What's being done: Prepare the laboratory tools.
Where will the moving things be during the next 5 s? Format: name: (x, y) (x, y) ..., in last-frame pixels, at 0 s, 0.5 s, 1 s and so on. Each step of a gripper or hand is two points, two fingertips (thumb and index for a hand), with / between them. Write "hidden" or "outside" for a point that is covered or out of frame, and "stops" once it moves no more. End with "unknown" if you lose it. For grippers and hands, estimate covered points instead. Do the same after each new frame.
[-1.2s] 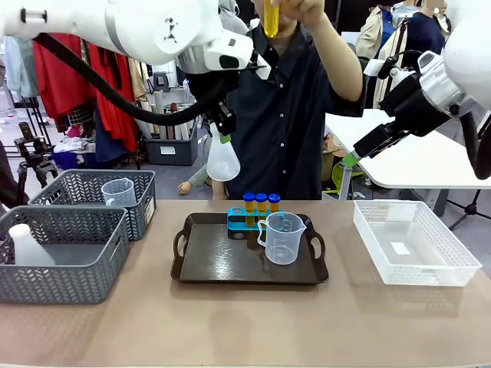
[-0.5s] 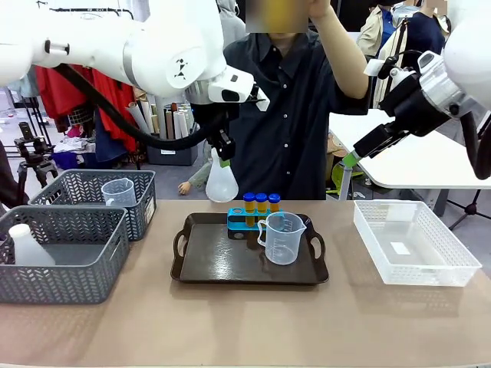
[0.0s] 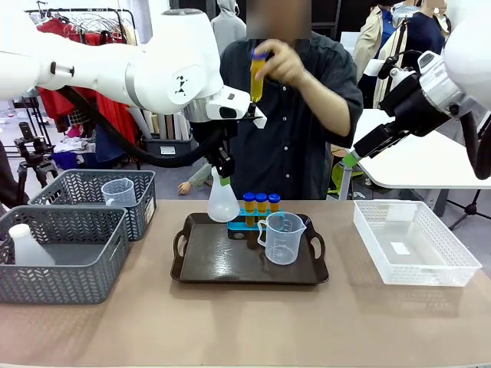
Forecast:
translucent white conical flask: (222, 196) (220, 209) (220, 208) (219, 208) (215, 203) (214, 201) (214, 201) (216, 209) (221, 219) (225, 229) (226, 235)
blue-capped test tube with yellow liquid: (257, 76) (234, 169) (236, 196) (238, 210) stops
hand on the right: (262, 61)/(255, 52) (239, 161)/(232, 158) (238, 185)/(231, 184) (252, 190)/(241, 190) (304, 171)/(290, 169) (333, 199)/(336, 209) (336, 202)/(339, 212) (328, 200)/(330, 210) outside outside outside
robot's left gripper: (226, 185)/(219, 176) (224, 197)/(217, 189) (223, 195)/(216, 187) (224, 196)/(217, 188) (217, 189)/(211, 181) (217, 187)/(210, 179) (217, 188)/(211, 180) (221, 197)/(216, 189) (230, 210)/(225, 202) (232, 218)/(228, 210) (231, 223)/(227, 215)

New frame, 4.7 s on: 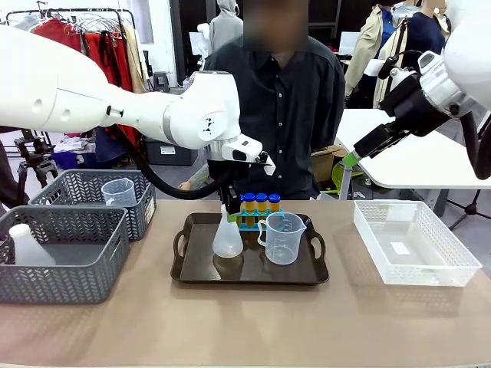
hand on the left: outside outside outside outside outside outside outside (245, 199)/(243, 210) (257, 198)/(258, 209) stops
hand on the right: outside outside outside outside outside outside outside (289, 199)/(289, 210) (271, 198)/(269, 208) (266, 197)/(263, 207) (266, 197)/(263, 207)
robot's left gripper: (232, 221)/(228, 213) (232, 224)/(227, 214) (233, 220)/(224, 203) (232, 218)/(223, 200) (233, 218)/(224, 200) (233, 218)/(224, 200) (239, 216)/(230, 199) (231, 173)/(220, 160) (183, 118)/(170, 105) (141, 126)/(127, 111) (150, 143)/(139, 130)

